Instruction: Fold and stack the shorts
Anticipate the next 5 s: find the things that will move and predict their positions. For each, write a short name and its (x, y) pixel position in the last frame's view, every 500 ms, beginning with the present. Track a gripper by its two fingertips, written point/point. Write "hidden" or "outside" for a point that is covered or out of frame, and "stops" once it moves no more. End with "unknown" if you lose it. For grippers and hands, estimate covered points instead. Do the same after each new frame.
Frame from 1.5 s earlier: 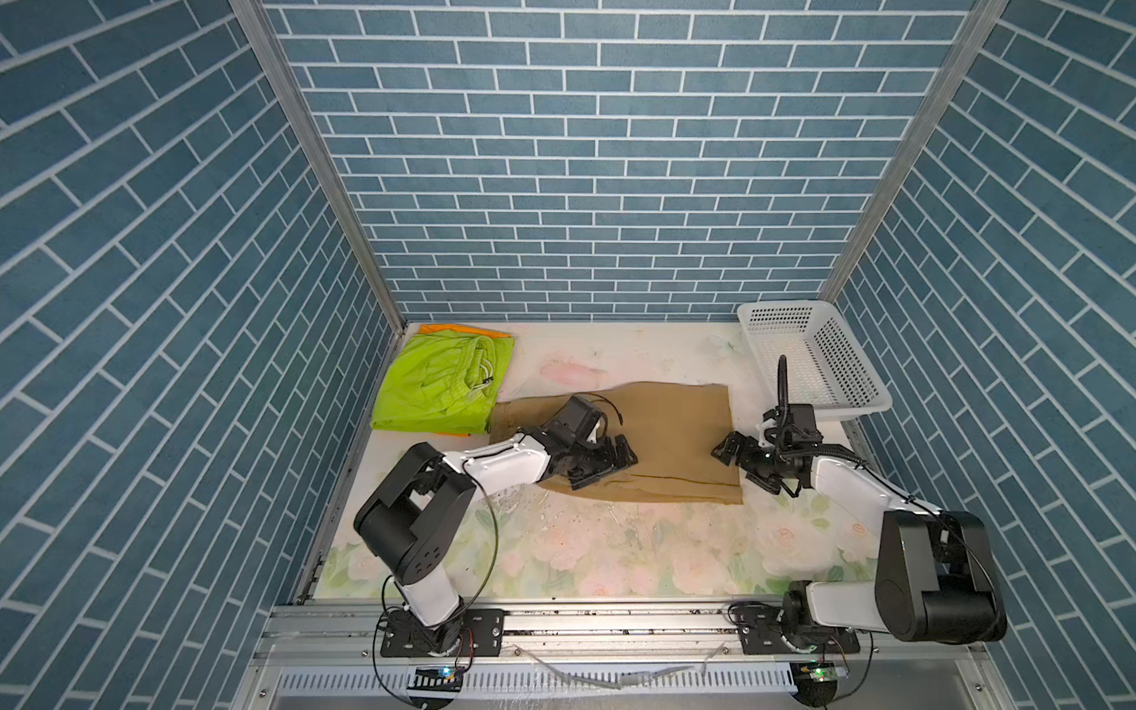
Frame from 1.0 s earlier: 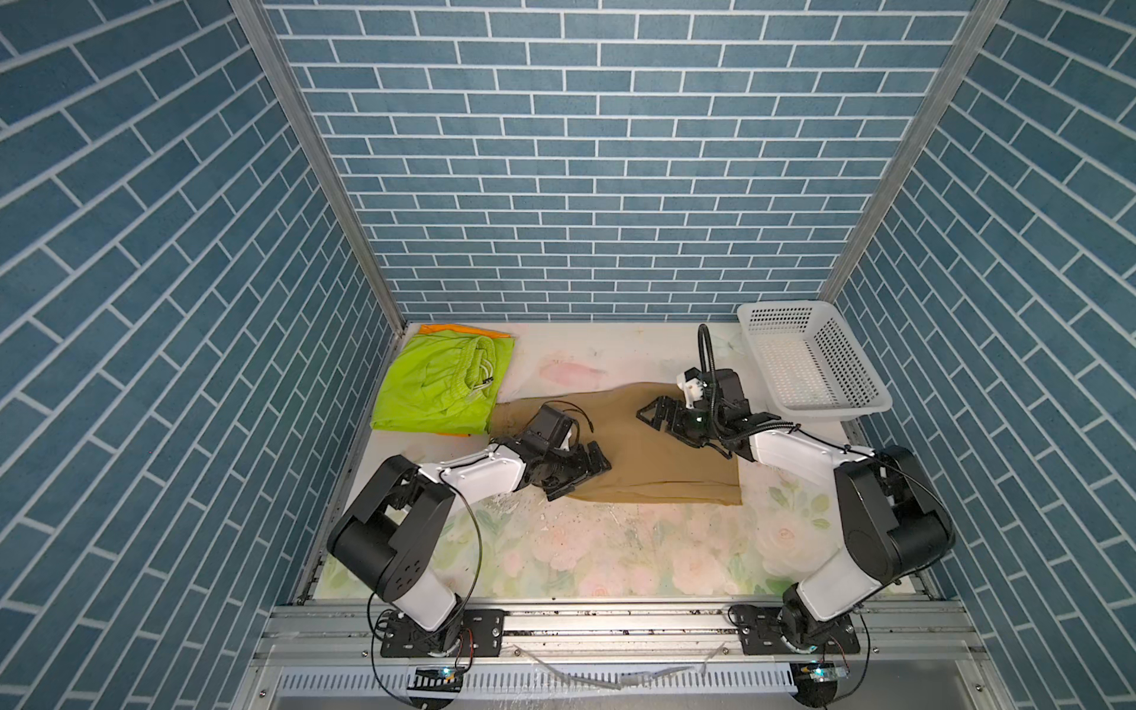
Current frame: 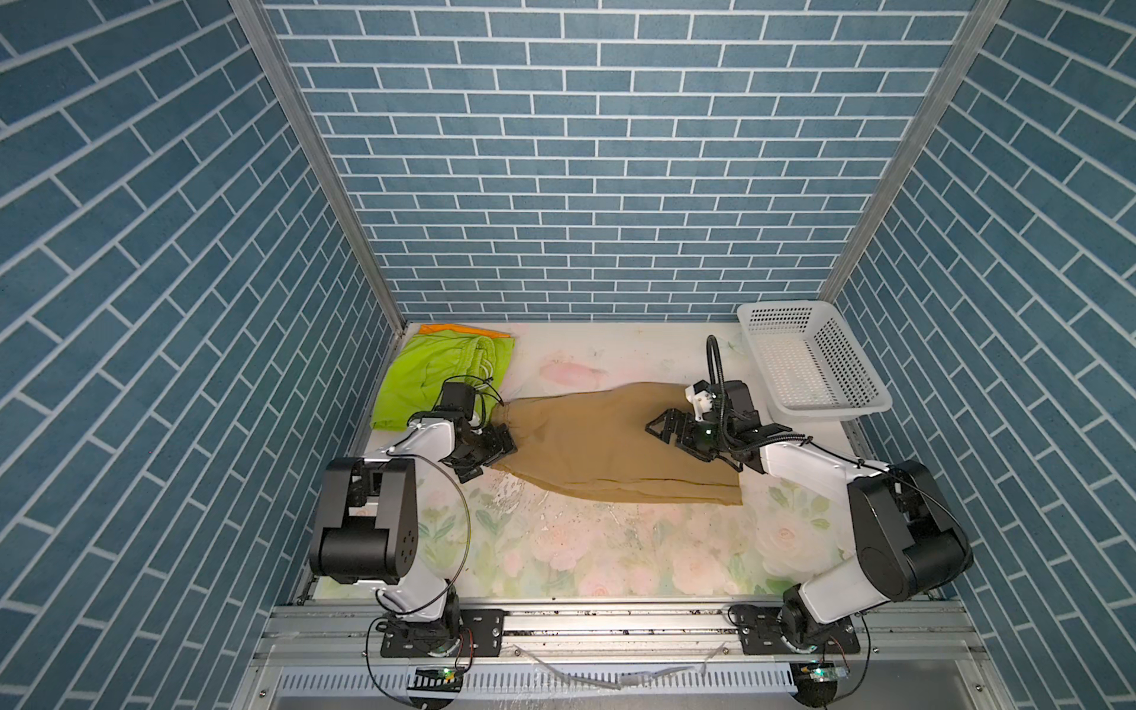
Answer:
brown shorts: (630, 442) (632, 442) (634, 442) (637, 443) (641, 445) (645, 446) (647, 446) (648, 447) (655, 451) (669, 452) (673, 455)
robot's left gripper: (485, 470)/(516, 449) (502, 461)/(507, 458) (508, 450)/(510, 449) (521, 424)/(523, 424) (527, 425)/(528, 425) (537, 420)/(538, 420) (541, 423)/(543, 423) (541, 425)/(543, 425) (562, 413)/(563, 413) (630, 413)/(632, 414) (681, 420)/(683, 421)
robot's right gripper: (648, 427)/(675, 442) (656, 424)/(684, 440) (651, 426)/(679, 441) (588, 402)/(614, 416) (575, 367)/(598, 383) (605, 375)/(631, 389) (583, 479)/(613, 487) (588, 506)/(619, 506) (693, 450)/(726, 468) (719, 446)/(746, 474) (731, 447)/(753, 477)

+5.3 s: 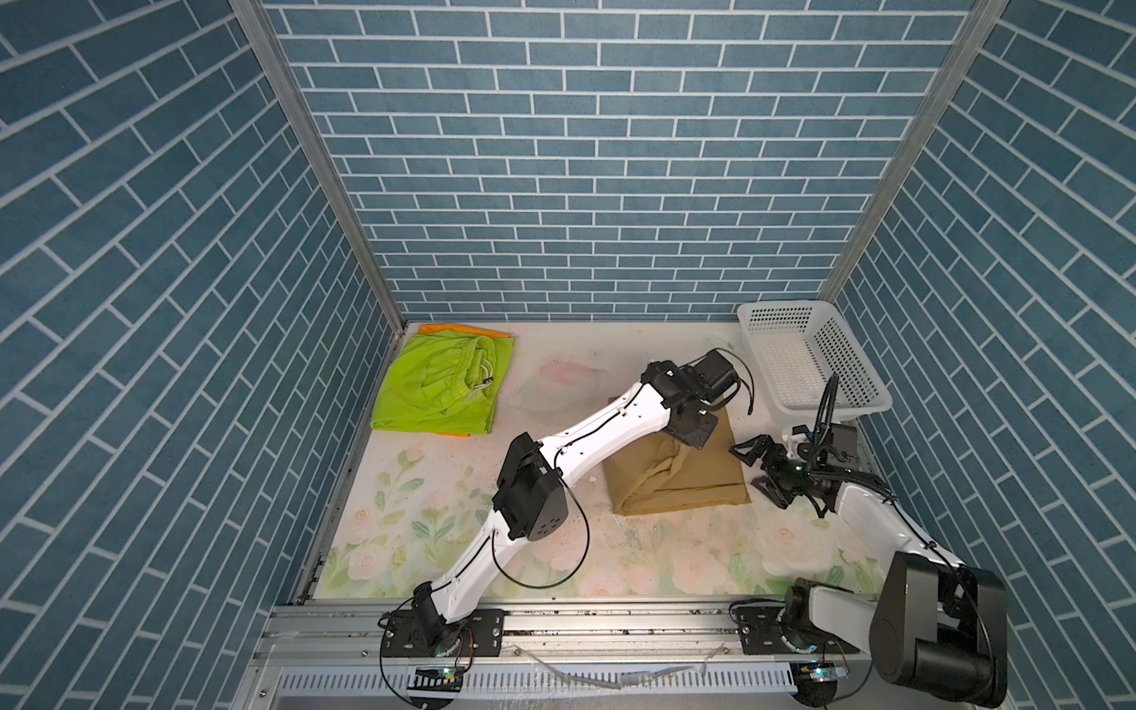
robot's left gripper: (689, 428)/(695, 432) (678, 407)/(720, 425) (587, 398)/(630, 397) (597, 416)/(637, 411) (610, 403)/(646, 394) (612, 400)/(643, 387) (634, 394)/(661, 375) (634, 401)/(659, 382) (626, 389)/(651, 371) (621, 387)/(646, 369) (601, 383)/(631, 369)
robot's right gripper: (732, 450)/(752, 480) (734, 446)/(755, 476) (694, 428)/(726, 443) (700, 407)/(702, 407) (698, 415)/(724, 424) (688, 440)/(723, 452) (667, 435)/(694, 450) (683, 442)/(709, 459) (686, 431)/(718, 441) (661, 452)/(690, 463) (692, 438)/(724, 452)

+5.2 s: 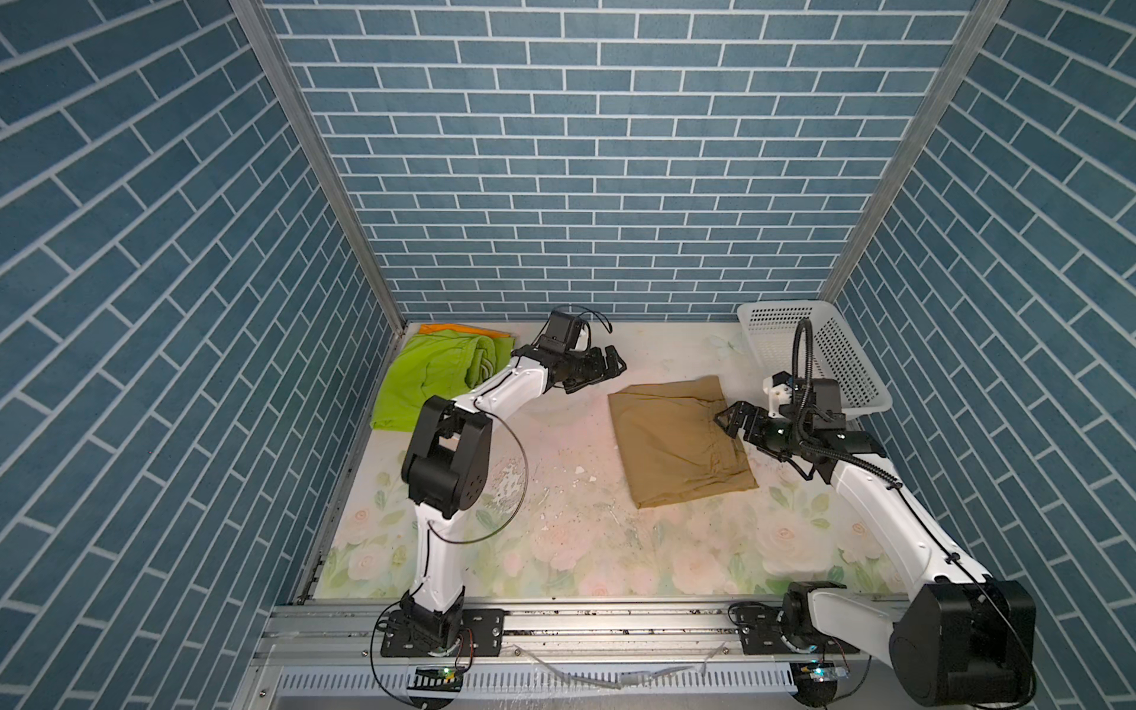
brown shorts: (680, 442) (680, 442) (672, 437) (641, 423) (563, 389) (517, 365) (491, 346) (471, 352) (458, 363) stops
robot's left gripper: (594, 378)/(626, 366) (604, 449)/(638, 440) (634, 448)/(639, 447) (609, 396)/(610, 396) (535, 356)/(535, 356) (508, 328)/(508, 328) (485, 306)/(486, 306) (437, 314)/(438, 314) (405, 326)/(406, 326) (400, 349)/(401, 350) (384, 319)/(430, 324)
robot's right gripper: (716, 418)/(749, 435) (728, 428)/(761, 451) (730, 431)/(762, 455) (709, 432)/(739, 453) (652, 416)/(680, 429) (615, 389)/(641, 400) (602, 384)/(627, 393) (593, 384)/(619, 393) (577, 389)/(604, 395) stops

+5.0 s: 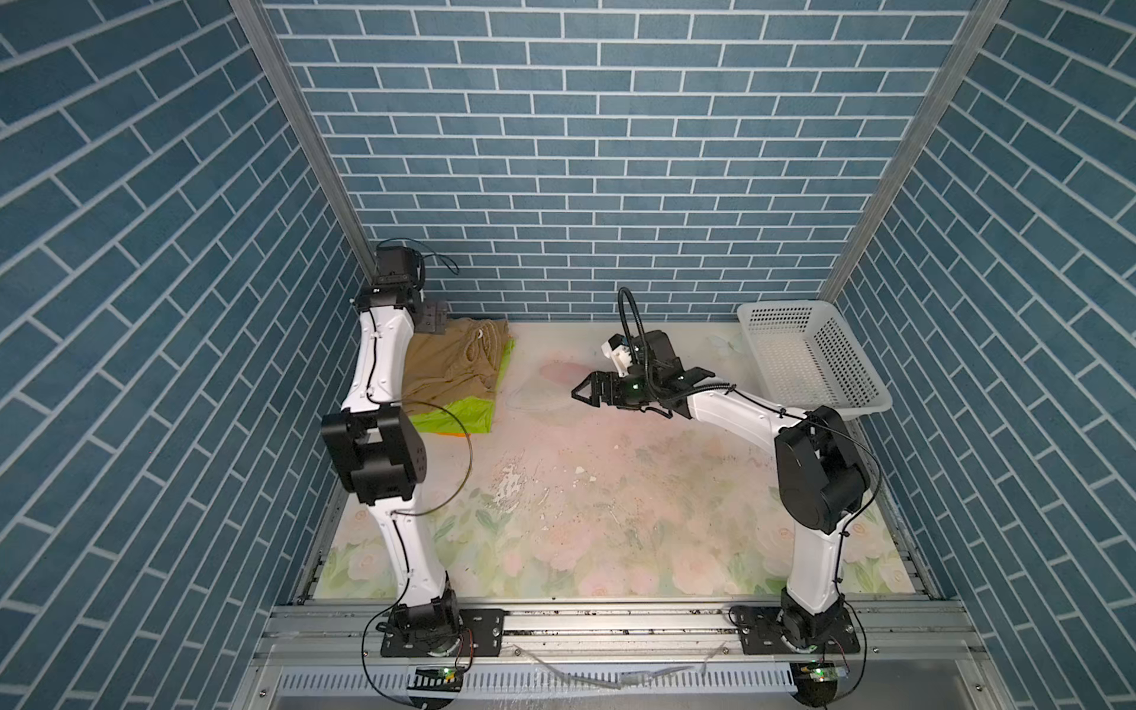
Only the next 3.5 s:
robot's left gripper: (388, 314)/(435, 317) (482, 369)/(506, 347) (459, 314)/(499, 306) (424, 416)/(471, 409) (426, 427)/(470, 420) (441, 416)/(485, 415) stops
robot's right gripper: (572, 395)/(600, 398) (586, 410)/(615, 414) (659, 369)/(697, 376) (751, 421)/(799, 423) (752, 423)/(799, 427) (772, 427)/(819, 437) (767, 412)/(811, 421) (763, 417)/(806, 426)

